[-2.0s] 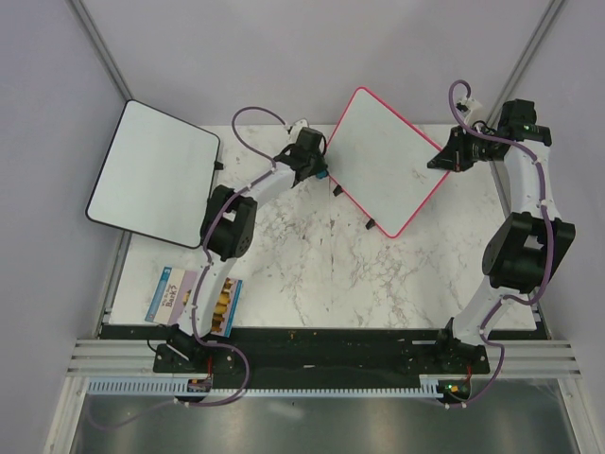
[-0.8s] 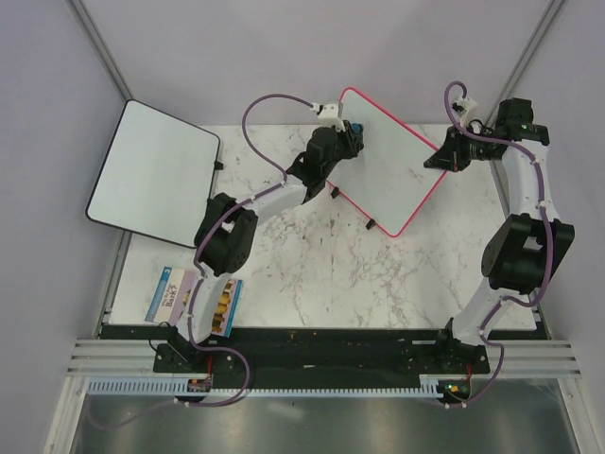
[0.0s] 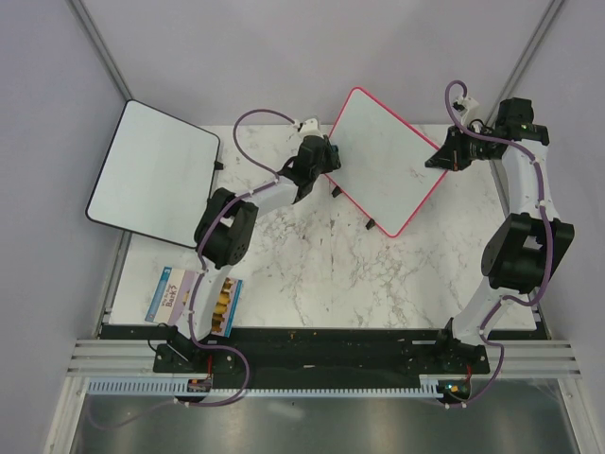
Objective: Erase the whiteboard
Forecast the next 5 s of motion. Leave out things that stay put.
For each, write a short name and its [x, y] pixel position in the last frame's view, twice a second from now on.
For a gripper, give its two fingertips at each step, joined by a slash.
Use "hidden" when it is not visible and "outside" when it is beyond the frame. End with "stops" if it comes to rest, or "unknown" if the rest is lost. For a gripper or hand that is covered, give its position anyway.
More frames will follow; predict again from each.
blue eraser: [334, 156] [351, 158] [348, 153] [346, 159] [380, 167] hidden hidden hidden hidden hidden [399, 184]
robot's left gripper: [332, 157]/[338, 156] [349, 157]/[355, 156] [346, 153]/[352, 152] [342, 158]/[348, 157] [379, 170]/[386, 171] [408, 171]/[415, 174] [412, 183]/[418, 188] [410, 204]/[416, 209] [408, 192]/[414, 196] [410, 175]/[417, 179] [400, 179]/[407, 182]

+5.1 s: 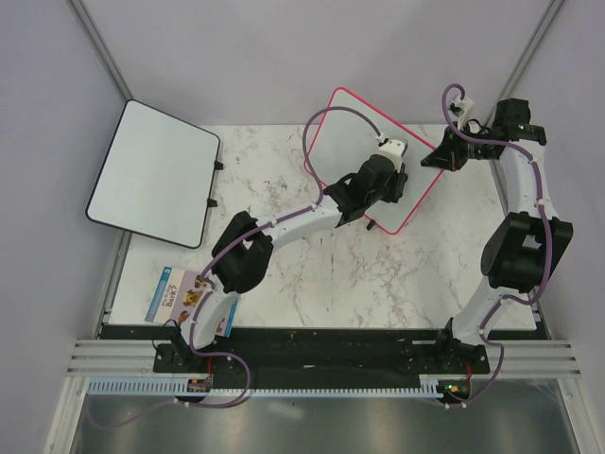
blue eraser: [399, 184] [396, 180] [359, 165] [351, 172] [370, 191] [365, 165] [369, 141] [365, 144] [349, 180] [363, 219] hidden
robot's left gripper: [393, 181]/[400, 184] [393, 180]/[400, 183] [354, 158]/[361, 159] [341, 169]/[348, 169] [371, 199]/[377, 201] [359, 160]/[366, 161] [367, 130]/[374, 132] [359, 142]/[365, 143] [348, 177]/[354, 176] [363, 220]/[370, 221] [358, 223]/[364, 224]

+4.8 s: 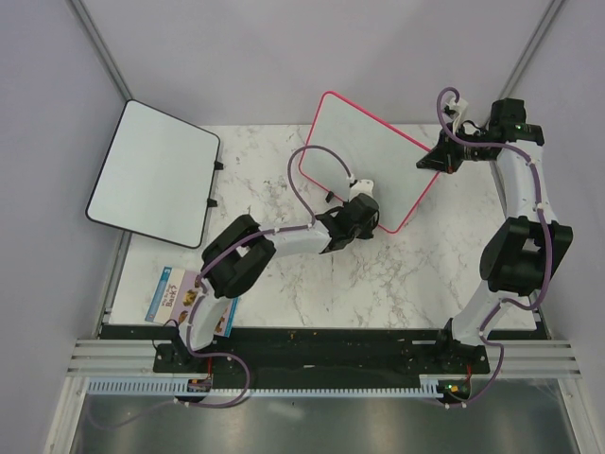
pink-framed whiteboard: [367, 162] [369, 161] [373, 160] [379, 160] [387, 169] stops
robot's left gripper: [364, 223]/[371, 224] [331, 199]/[338, 200] [287, 204]/[294, 205] [289, 229]/[305, 231] [286, 231]/[312, 235] [284, 229]/[312, 233] [284, 227]/[312, 231] [306, 222]/[308, 223] [309, 210]/[310, 210] [230, 193]/[259, 195] [194, 222]/[224, 215]
robot's right gripper: [418, 165]/[418, 165] [418, 163]/[418, 163] [421, 161]/[421, 161] [427, 164]/[427, 164] [431, 177]/[434, 176] [424, 206]/[430, 207] [425, 202]/[435, 204] [439, 190]/[456, 192] [485, 176]/[511, 181] [457, 181]/[483, 181] [395, 210]/[424, 206]

